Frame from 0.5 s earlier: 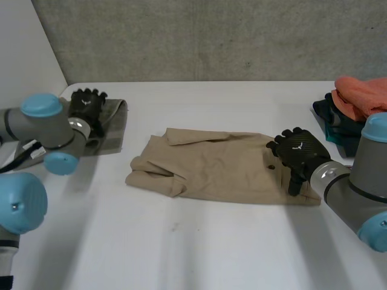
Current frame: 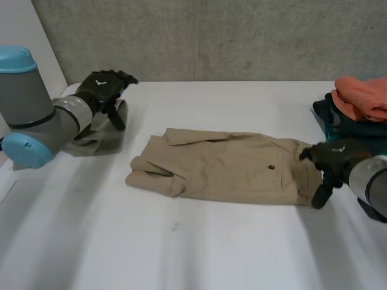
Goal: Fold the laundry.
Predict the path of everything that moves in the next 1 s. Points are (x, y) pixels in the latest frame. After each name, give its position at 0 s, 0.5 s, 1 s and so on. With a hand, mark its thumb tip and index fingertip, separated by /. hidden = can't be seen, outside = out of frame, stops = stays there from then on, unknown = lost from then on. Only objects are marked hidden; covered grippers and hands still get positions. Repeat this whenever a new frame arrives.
khaki trousers: (224, 167) (228, 165) (238, 171)
left black robot hand: (122, 129)/(136, 82) (138, 151)/(157, 101) (133, 151)/(152, 98)
right black robot hand: (316, 206)/(301, 158) (318, 191)/(311, 168) (290, 161)/(272, 137)

